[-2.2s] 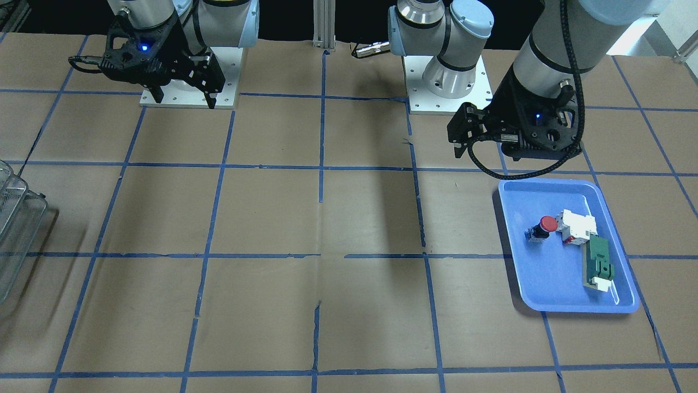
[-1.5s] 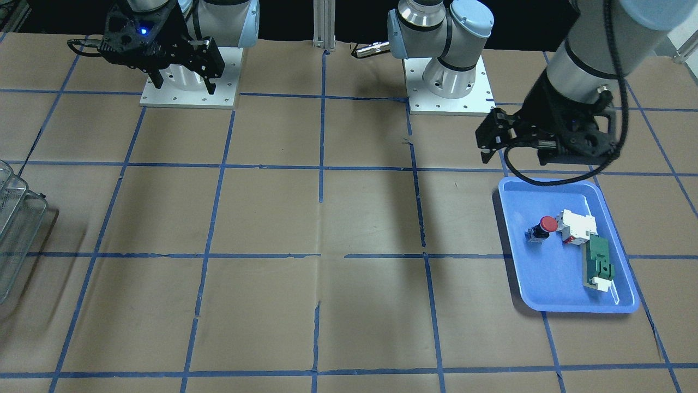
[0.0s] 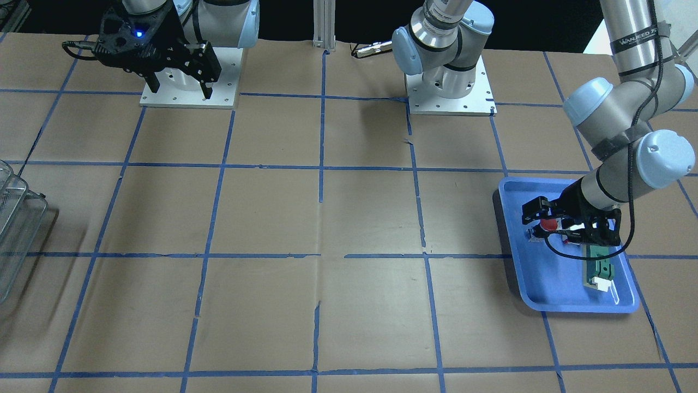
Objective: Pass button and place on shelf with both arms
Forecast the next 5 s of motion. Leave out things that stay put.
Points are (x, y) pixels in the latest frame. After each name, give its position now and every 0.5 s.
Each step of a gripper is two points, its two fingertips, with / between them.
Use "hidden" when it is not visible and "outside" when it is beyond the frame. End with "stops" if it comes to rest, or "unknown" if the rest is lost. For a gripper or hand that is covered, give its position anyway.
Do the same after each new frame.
red push button: (542, 228) (542, 228) (537, 227) (531, 225) (452, 213) (372, 196) (323, 173) (297, 158) (286, 149) (275, 139) (271, 138)
robot's left gripper: (560, 225)/(524, 221) (560, 226)/(525, 223) (550, 228)/(533, 227) (543, 225)/(528, 223) (474, 217)/(462, 213) (369, 192)/(359, 184) (321, 169)/(316, 156) (305, 158)/(300, 144) (292, 148)/(287, 134) (282, 139)/(275, 124) (281, 140)/(274, 124)
robot's right gripper: (207, 96)/(159, 90) (206, 99)/(157, 93) (204, 110)/(156, 103) (197, 118)/(147, 114) (191, 160)/(141, 159) (195, 176)/(158, 169) (196, 174)/(181, 157) (205, 169)/(210, 141) (230, 165)/(238, 132) (239, 159)/(248, 124) (246, 161)/(254, 123)

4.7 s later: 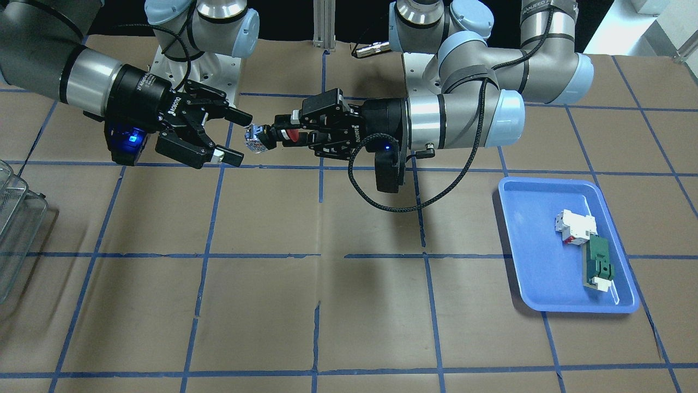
red push button: (272, 136) (271, 139) (270, 139) (269, 133) (265, 132) (261, 131) (257, 131) (189, 149) (116, 156) (46, 147) (4, 142)
robot's left gripper: (282, 139)/(275, 124) (281, 140)/(274, 125) (280, 144)/(272, 129) (278, 139)/(270, 124) (277, 132)/(269, 117) (280, 134)/(268, 113) (304, 155)/(277, 128) (347, 160)/(306, 144) (426, 179)/(377, 176) (463, 187)/(412, 188) (490, 190)/(437, 190)
robot's right gripper: (242, 159)/(251, 123) (249, 161)/(257, 122) (264, 154)/(270, 115) (266, 155)/(271, 116) (275, 145)/(277, 128) (275, 143)/(277, 129) (265, 149)/(267, 135) (198, 174)/(202, 163) (116, 173)/(117, 165) (43, 154)/(35, 149) outside

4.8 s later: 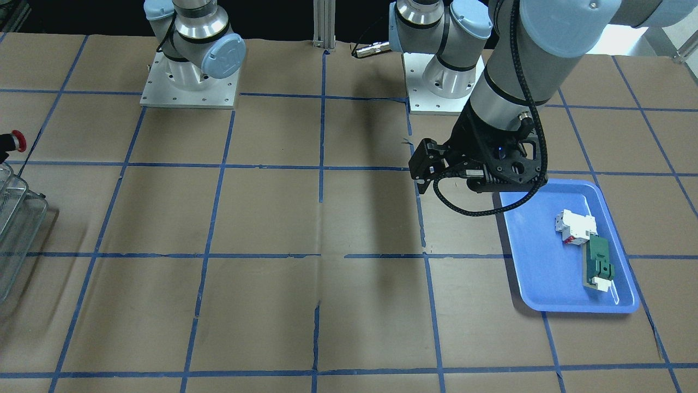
robot's left gripper: (476, 189)/(424, 190) (502, 190)/(448, 191) (506, 189)/(453, 189) (507, 189)/(453, 189) (505, 187)/(452, 187) (506, 186)/(452, 186) (506, 180)/(452, 180) stops
robot's right gripper: (3, 161)/outside outside outside outside outside outside (79, 145)/(25, 136) (137, 138)/(83, 132) (185, 137)/(132, 129) (202, 125)/(151, 121) (204, 120)/(152, 116)

